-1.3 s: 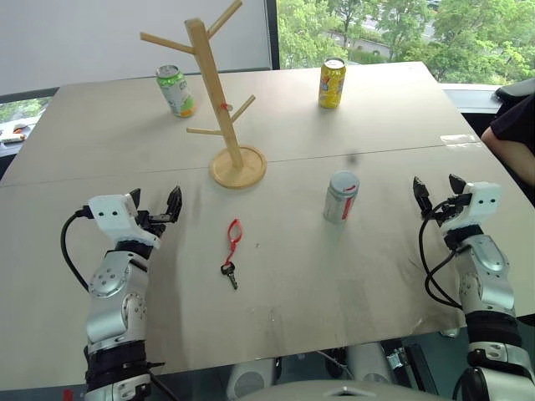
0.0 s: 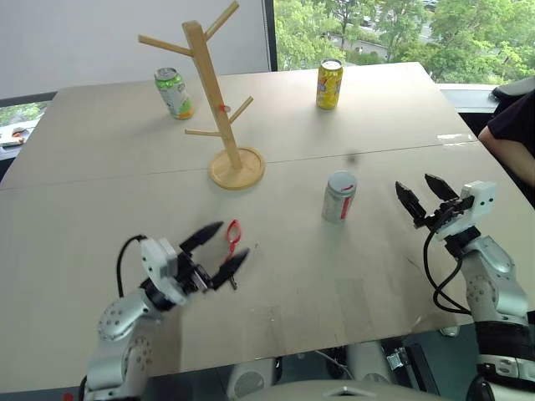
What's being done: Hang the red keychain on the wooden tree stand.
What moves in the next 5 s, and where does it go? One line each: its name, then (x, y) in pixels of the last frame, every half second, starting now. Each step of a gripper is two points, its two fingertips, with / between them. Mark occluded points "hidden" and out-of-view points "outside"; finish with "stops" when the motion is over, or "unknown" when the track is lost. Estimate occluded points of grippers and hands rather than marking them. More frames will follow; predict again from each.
silver can with red stripe: (340, 197) (340, 197) (338, 196) (334, 193) (334, 193) (391, 166) (459, 156) (475, 165) (471, 168) stops
left gripper: (223, 221)/(249, 248) (248, 245)/(270, 282) (255, 252)/(277, 292) (252, 257)/(274, 295) (251, 258)/(273, 296) (250, 258)/(273, 296) (251, 257)/(273, 294) (252, 256)/(273, 293) (252, 256)/(273, 294) (224, 236)/(255, 255) (207, 228)/(245, 233)
right gripper: (396, 181)/(425, 174) (360, 200)/(387, 185) (332, 210)/(358, 193) (319, 209)/(345, 191) (315, 206)/(340, 191) (367, 177)/(393, 169) (432, 162)/(459, 158) (450, 163)/(483, 162) (464, 126)/(505, 128) (414, 181)/(441, 163) (372, 248)/(384, 213)

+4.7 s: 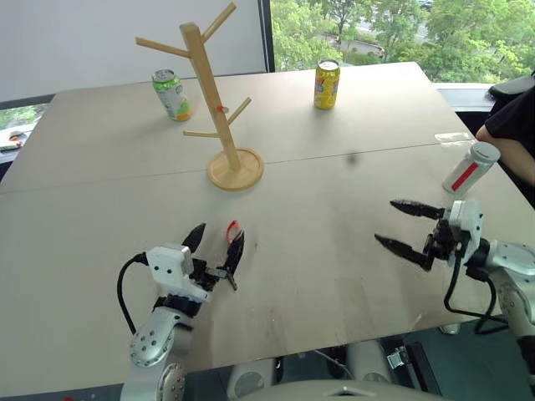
red keychain with key: (232, 253) (232, 253) (232, 253) (232, 253) (222, 250) (227, 153) (232, 146) (226, 135) (231, 128) (240, 134) (238, 130)
left gripper: (205, 223)/(243, 230) (208, 231)/(245, 236) (211, 240)/(247, 242) (227, 247)/(234, 246) (214, 245)/(221, 244) (219, 151)/(227, 152) (224, 139)/(232, 140) (220, 128)/(227, 128) (225, 124)/(231, 124) (234, 129)/(240, 129) (228, 128)/(244, 129)
right gripper: (374, 234)/(390, 202) (370, 257)/(380, 220) (365, 280)/(370, 238) (363, 278)/(369, 235) (361, 273)/(367, 231) (370, 178)/(377, 126) (371, 164)/(380, 118) (369, 156)/(380, 115) stops

